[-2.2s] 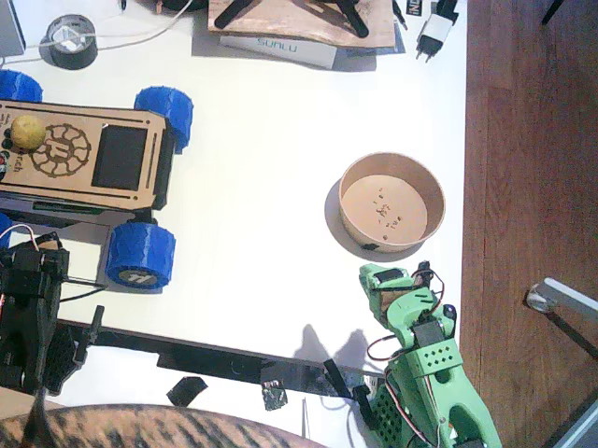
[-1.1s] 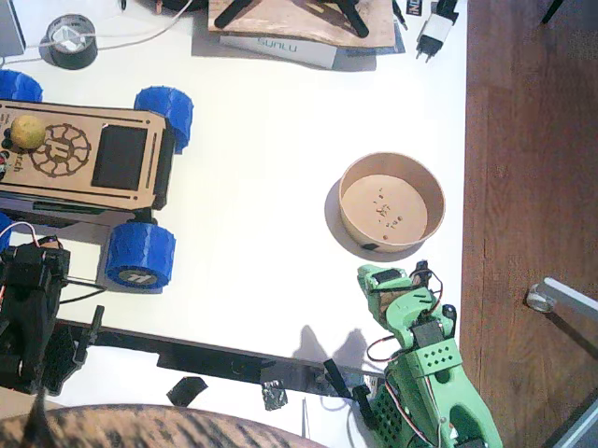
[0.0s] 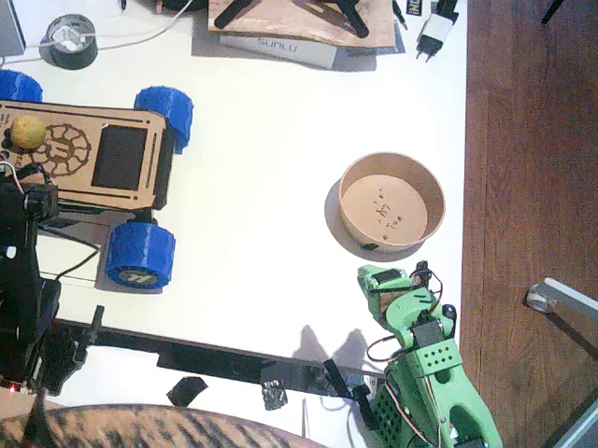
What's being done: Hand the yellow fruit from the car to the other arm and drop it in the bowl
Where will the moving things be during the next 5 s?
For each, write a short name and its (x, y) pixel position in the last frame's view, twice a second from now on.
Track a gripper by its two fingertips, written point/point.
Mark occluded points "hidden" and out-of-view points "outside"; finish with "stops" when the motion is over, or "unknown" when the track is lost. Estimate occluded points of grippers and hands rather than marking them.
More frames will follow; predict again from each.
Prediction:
left gripper: (48, 189)/(38, 187) (49, 170)/(23, 167) (28, 163)/(2, 162) (14, 159)/(0, 157) (20, 139)/(1, 136) (38, 132)/(3, 129) (39, 135)/(4, 126) (33, 142)/(4, 120) (36, 141)/(8, 121) (40, 140)/(12, 121) (40, 140)/(15, 121)

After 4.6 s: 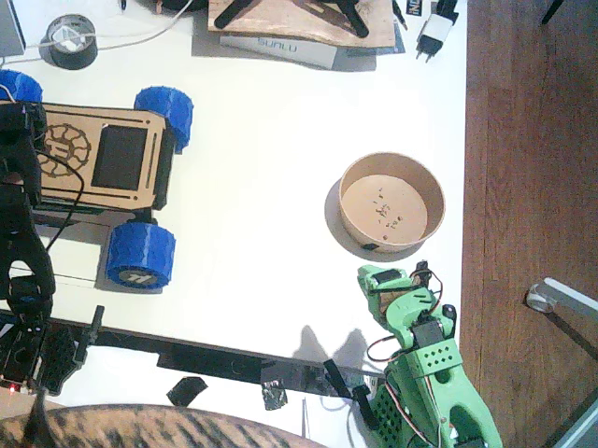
yellow round fruit: hidden hidden hidden hidden hidden (111, 221) (187, 263) (226, 308) (232, 318) stops
left gripper: (40, 140)/(14, 121) (40, 140)/(15, 121) (44, 146)/(21, 126) (64, 175)/(45, 151) (85, 204)/(70, 176) (111, 237)/(106, 203) (181, 281)/(187, 243) (219, 324)/(227, 288) (226, 334)/(234, 298) stops
right gripper: (361, 270)/(360, 278) (361, 270)/(360, 278) (361, 270)/(360, 278) (361, 270)/(360, 278) (361, 270)/(360, 278) (361, 270)/(360, 278) (337, 273)/(349, 293) (304, 312)/(332, 331) (277, 321)/(314, 339) (252, 320)/(296, 337) (227, 319)/(278, 336)

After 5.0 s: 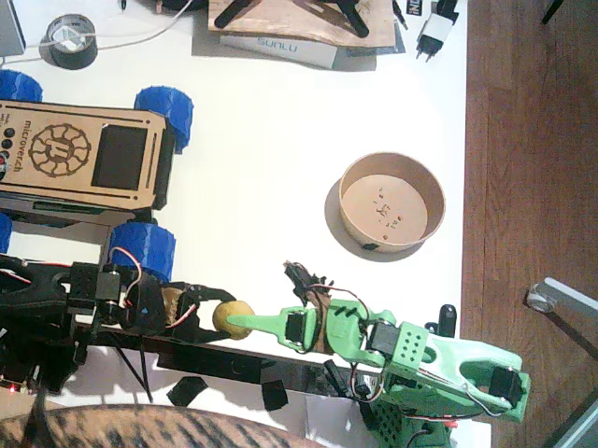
left gripper: (229, 335)/(235, 300) (229, 335)/(235, 300) (229, 336)/(235, 300) (229, 336)/(235, 300) (230, 336)/(235, 300) (230, 336)/(235, 300) (231, 336)/(236, 300) (232, 337)/(237, 300) (234, 336)/(239, 300) (235, 334)/(240, 299) (233, 336)/(233, 272)
right gripper: (227, 319)/(278, 336) (224, 310)/(268, 328) (220, 301)/(258, 320) (219, 302)/(253, 323) (217, 306)/(249, 328) (216, 311)/(245, 334) (216, 308)/(245, 330) (217, 305)/(246, 327) (217, 306)/(241, 324) stops

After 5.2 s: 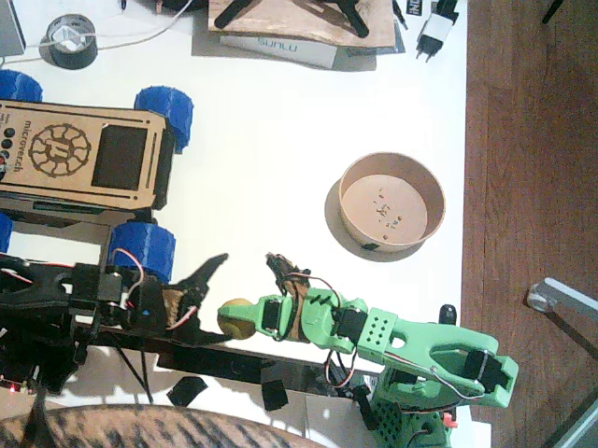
yellow round fruit: (238, 319) (241, 309) (307, 219) (363, 169) (371, 160) (386, 169) (393, 177) (388, 183) (368, 200) (383, 178) (390, 183)
brown paper bowl: (392, 203) (392, 203) (392, 203) (392, 203) (392, 203) (392, 203) (392, 203) (392, 203) (389, 200) (378, 189) (378, 189)
left gripper: (232, 337)/(228, 255) (169, 294)/(153, 228) (103, 254)/(94, 231) (79, 265)/(69, 259) (70, 267)/(62, 263) stops
right gripper: (218, 311)/(236, 324) (222, 301)/(238, 315) (297, 203)/(303, 227) (363, 150)/(364, 179) (377, 142)/(374, 172) (391, 153)/(385, 181) (396, 161)/(391, 189) (396, 160)/(391, 190) (393, 157)/(390, 192) (391, 166)/(388, 200) (383, 197)/(382, 218)

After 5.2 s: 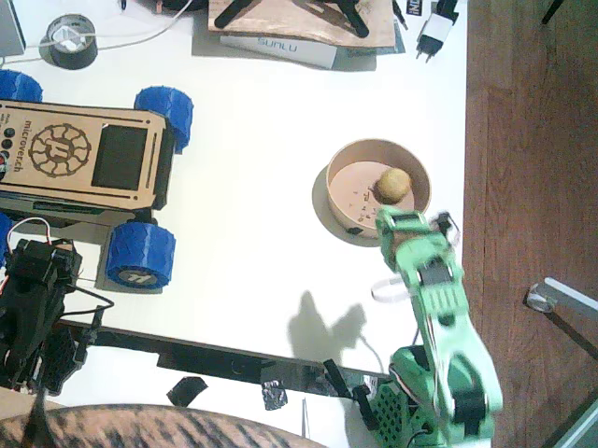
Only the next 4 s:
right gripper: (380, 210)/(379, 226) (380, 232)/(379, 246) (380, 254)/(379, 267) (376, 272)/(375, 283) (372, 280)/(372, 291) stops

